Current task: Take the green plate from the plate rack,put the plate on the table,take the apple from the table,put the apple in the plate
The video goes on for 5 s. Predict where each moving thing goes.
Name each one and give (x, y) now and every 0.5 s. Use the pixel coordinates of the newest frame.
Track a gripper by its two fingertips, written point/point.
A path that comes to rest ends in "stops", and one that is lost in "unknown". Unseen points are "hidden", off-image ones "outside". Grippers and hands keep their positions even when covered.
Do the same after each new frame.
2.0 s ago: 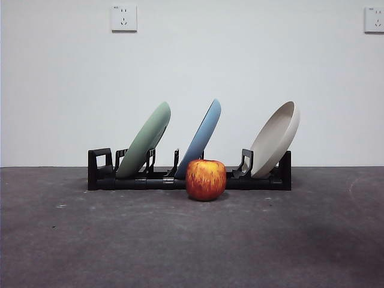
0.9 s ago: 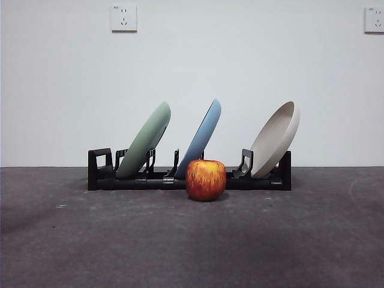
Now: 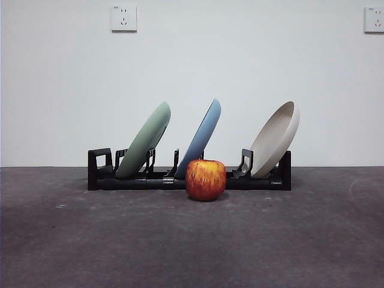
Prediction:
green plate: (143, 140) (143, 140) (143, 140) (143, 140) (143, 140) (144, 128) (125, 65) (100, 56) (122, 165) (140, 207) (150, 222)
left gripper: outside outside (92, 47)/(128, 23) (133, 107)/(167, 98) (149, 123)/(172, 121) (155, 107)/(165, 108) (139, 34)/(144, 35) (122, 34)/(126, 34) (124, 170)/(126, 160) (140, 227)/(140, 211) (173, 156)/(184, 152)

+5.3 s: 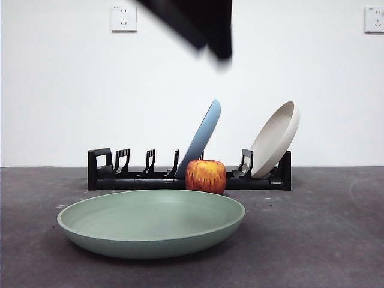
red-yellow apple: (206, 180) (206, 180) (206, 180) (206, 180) (206, 149) (190, 116) (155, 185) (156, 199) (161, 199) stops
right gripper: outside (239, 54)/(281, 89) (185, 158)/(230, 162) (182, 177)/(223, 177) (185, 148)/(224, 149) (164, 116)/(211, 118) (125, 190)/(178, 181) (125, 205)/(181, 193) (147, 109)/(209, 121) outside outside

